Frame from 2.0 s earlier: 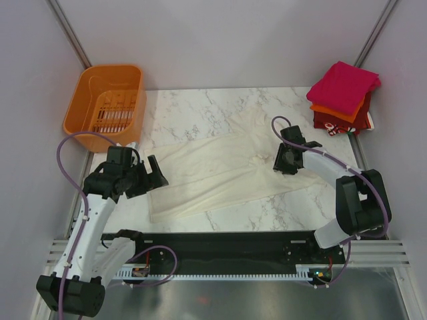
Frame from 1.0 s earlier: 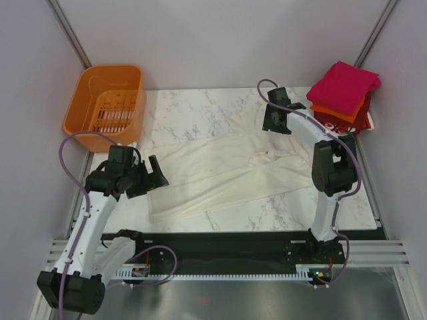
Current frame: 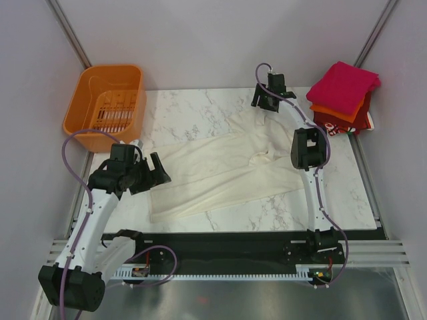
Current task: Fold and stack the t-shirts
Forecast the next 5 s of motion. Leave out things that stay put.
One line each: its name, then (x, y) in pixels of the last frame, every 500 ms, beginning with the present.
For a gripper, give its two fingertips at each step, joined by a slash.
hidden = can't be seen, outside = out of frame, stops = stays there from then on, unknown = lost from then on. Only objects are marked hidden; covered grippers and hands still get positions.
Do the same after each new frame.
robot's left gripper: (150, 187)/(169, 179) (148, 185)/(168, 177) (144, 153)/(161, 148) (142, 154)/(157, 151) (149, 149)/(152, 149) (150, 148)/(150, 148) (167, 151)/(167, 151) (156, 137)/(172, 135) (150, 148)/(163, 145) (152, 152)/(165, 148) (153, 154)/(166, 149)
robot's right gripper: (252, 105)/(264, 108) (251, 109)/(251, 109) (256, 117)/(256, 117) (258, 119)/(258, 119) (260, 119)/(260, 119) (259, 120)/(259, 120) (284, 120)/(284, 120) stops

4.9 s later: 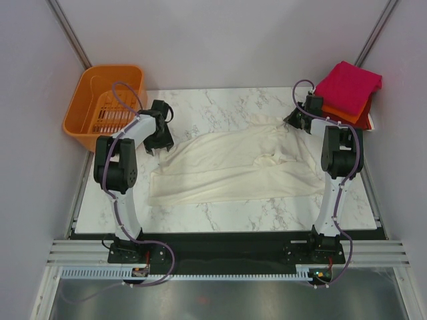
cream t-shirt: (237, 165) (237, 165) (237, 165) (237, 165) (237, 163) (236, 164) (237, 170) (240, 178) (235, 179) (233, 179) (229, 165)
robot's left gripper: (153, 154)/(167, 150) (152, 152)/(166, 149) (152, 154)/(163, 151) (158, 146)/(158, 146) (156, 143)/(156, 143) (153, 138)/(153, 138) (150, 159)/(150, 159) (153, 179)/(153, 179) (138, 183)/(161, 177) (149, 183)/(170, 180) (167, 183)/(167, 183)
robot's right gripper: (287, 120)/(287, 120) (286, 120)/(286, 120) (286, 120)/(286, 120) (285, 119)/(285, 119) (272, 110)/(272, 110) (285, 100)/(285, 100) (294, 134)/(294, 134) (300, 168)/(300, 168) (294, 172)/(312, 186) (289, 181)/(306, 194) (287, 164)/(287, 164)

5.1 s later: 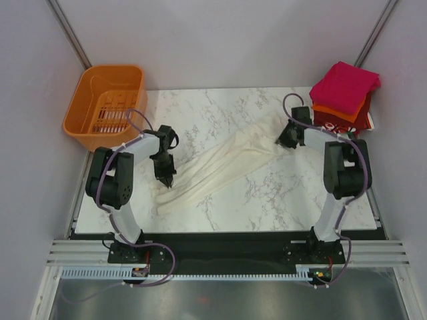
cream t-shirt: (228, 159) (222, 162) (223, 169) (223, 169) (223, 169) (223, 169) (222, 168) (220, 171) stops
robot's left gripper: (170, 186)/(170, 186) (218, 216)/(218, 216) (212, 218)/(232, 218) (193, 224)/(208, 224) (204, 232)/(219, 232) (215, 234)/(215, 234) (213, 229)/(213, 229) (203, 238)/(203, 238) (202, 238)/(202, 238) (205, 235)/(205, 235) (204, 239)/(204, 239)
robot's right gripper: (279, 143)/(279, 143) (235, 103)/(244, 108) (261, 99)/(277, 106) (254, 187)/(270, 191) (259, 198)/(274, 202) (260, 201)/(276, 204) (253, 220)/(265, 224) (236, 241)/(246, 242) (242, 234)/(245, 235) (238, 224)/(238, 224) (244, 231)/(261, 232)

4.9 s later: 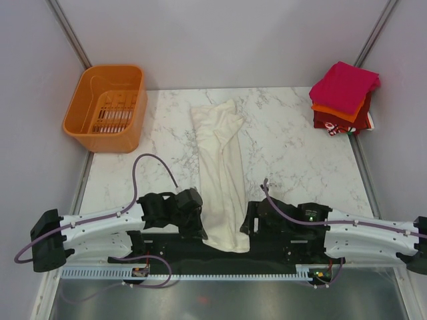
cream t-shirt: (221, 173) (218, 177) (218, 177) (218, 170) (218, 157) (219, 149) (219, 146) stops
robot's left gripper: (206, 237)/(206, 237) (198, 245)/(198, 245) (197, 247)/(197, 247) (206, 235)/(206, 235) (201, 193)/(201, 193) (203, 161)/(203, 161) (202, 147)/(202, 147) (190, 138)/(207, 134) (182, 136)/(199, 132) (192, 187)/(209, 184) (194, 187)/(210, 184)
robot's right gripper: (241, 230)/(258, 230) (245, 242)/(258, 243) (241, 246)/(243, 246) (236, 231)/(236, 231) (242, 182)/(242, 182) (240, 153)/(240, 153) (235, 137)/(235, 137) (233, 127)/(247, 129) (239, 138)/(254, 139) (237, 177)/(253, 180) (234, 181)/(244, 183)

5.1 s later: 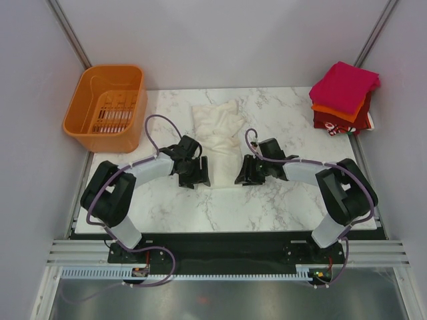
cream t-shirt: (219, 145) (217, 150) (216, 155) (215, 157) (214, 156) (213, 154) (215, 150) (220, 145) (226, 139) (231, 136) (233, 136)
robot's left gripper: (194, 187)/(209, 185) (202, 184)/(202, 184) (201, 185)/(201, 185) (199, 177)/(199, 177) (197, 161)/(197, 161) (191, 143)/(191, 143) (194, 128)/(194, 128) (202, 119)/(211, 114) (198, 116)/(210, 110) (212, 131)/(221, 129) (213, 143)/(221, 141)
robot's right gripper: (236, 182)/(243, 184) (239, 184)/(239, 184) (242, 181)/(242, 181) (240, 166)/(240, 166) (231, 146)/(231, 146) (227, 127)/(227, 127) (230, 120)/(230, 120) (245, 126)/(245, 126) (255, 134)/(255, 134) stops

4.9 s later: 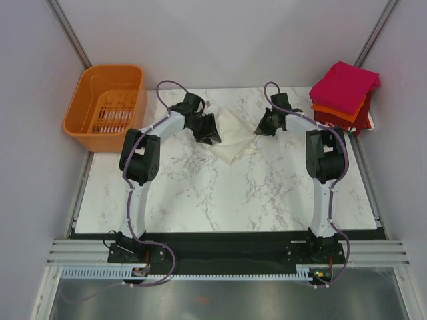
robot's left gripper: (213, 144)/(220, 141) (213, 142)/(221, 139) (207, 126)/(218, 123) (201, 127)/(213, 125) (208, 132)/(219, 129) (205, 134)/(215, 131) (183, 116)/(197, 114) (174, 139)/(189, 138) stops
robot's right gripper: (257, 133)/(257, 133) (258, 134)/(258, 134) (262, 125)/(268, 128) (219, 138)/(220, 139) (225, 153)/(226, 154) (229, 161)/(232, 162) (222, 107)/(227, 108) (228, 118)/(231, 121) (228, 100)/(238, 105) (249, 124)/(263, 131) (247, 141)/(263, 150)

